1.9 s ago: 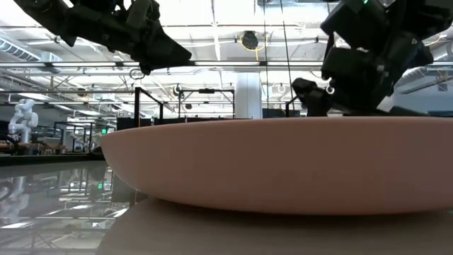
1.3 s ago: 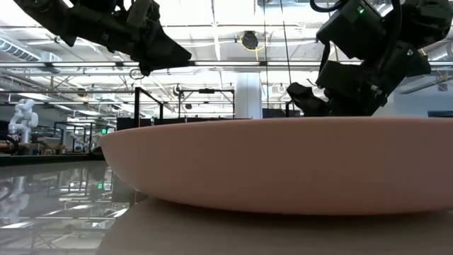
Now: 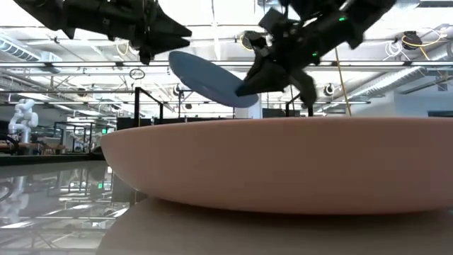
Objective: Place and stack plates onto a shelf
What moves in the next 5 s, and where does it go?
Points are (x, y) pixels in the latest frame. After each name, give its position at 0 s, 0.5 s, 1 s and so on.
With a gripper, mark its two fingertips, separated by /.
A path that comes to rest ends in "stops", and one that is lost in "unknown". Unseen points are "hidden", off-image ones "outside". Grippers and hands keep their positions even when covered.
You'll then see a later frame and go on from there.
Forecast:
blue plate: (213, 79) (201, 76) (197, 113) (197, 115) (198, 120) (198, 123) hidden hidden hidden hidden hidden
robot's left gripper: (190, 44)/(192, 35) (187, 36)/(189, 26) (186, 45)/(188, 36) (186, 47)/(188, 38) (185, 50)/(187, 42) (184, 51)/(187, 43) (184, 52)/(186, 44) (184, 53)/(186, 45) (187, 43)/(187, 33) (205, 63)/(205, 51) (219, 117)/(219, 105)
robot's right gripper: (242, 92)/(242, 92) (218, 84)/(218, 84) (215, 117)/(215, 117) (216, 118)/(216, 118) (216, 119)/(216, 117) (215, 119)/(214, 117) (215, 120)/(214, 118) (228, 92)/(227, 89) (272, 66)/(270, 66) (291, 35)/(290, 37) (293, 42)/(291, 43)

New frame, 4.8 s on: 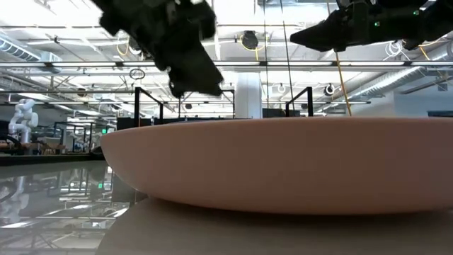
pale pink plate: (301, 164) (296, 159) (292, 154) (264, 150) (222, 147) (219, 114) (211, 98) (203, 112) (202, 121) (201, 125) (201, 126)
robot's left gripper: (220, 93)/(220, 81) (218, 136)/(217, 122) (213, 172)/(215, 163) (211, 170)/(211, 164) (216, 132)/(216, 132) (205, 87)/(205, 87) (189, 88)/(190, 88) (181, 107)/(182, 106) (180, 118)/(182, 117) (179, 116)/(185, 114) (208, 81)/(213, 76)
robot's right gripper: (293, 38)/(291, 40) (294, 44)/(292, 46) (294, 44)/(292, 46) (294, 44)/(292, 46) (294, 45)/(292, 47) (296, 51)/(293, 53) stops

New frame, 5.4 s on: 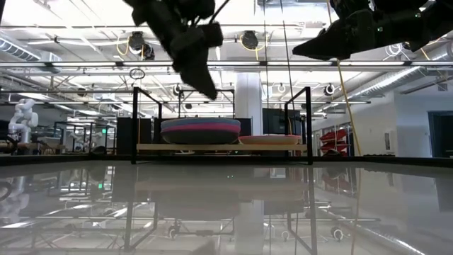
robot's left gripper: (214, 97)/(215, 93) (199, 124)/(202, 122) (199, 122)/(202, 121) (197, 41)/(199, 35) (164, 17)/(164, 11) (132, 23)/(131, 17) (130, 50)/(130, 46) (130, 71)/(129, 67) (129, 78)/(129, 74) (128, 89)/(128, 85) (128, 89)/(128, 85)
robot's right gripper: (296, 51)/(294, 52) (296, 50)/(293, 51) (296, 50)/(293, 52) (307, 44)/(305, 46) (327, 25)/(325, 28) (350, 13)/(347, 17) (348, 38)/(345, 41) (346, 54)/(343, 58) (346, 62)/(343, 65) (347, 73)/(344, 75) (348, 81)/(344, 83)

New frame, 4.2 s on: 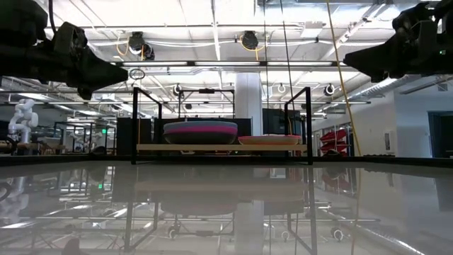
robot's left gripper: (129, 79)/(129, 75) (128, 89)/(128, 85) stops
robot's right gripper: (346, 64)/(343, 66) (347, 74)/(344, 76) (347, 83)/(344, 85) (345, 73)/(342, 76) stops

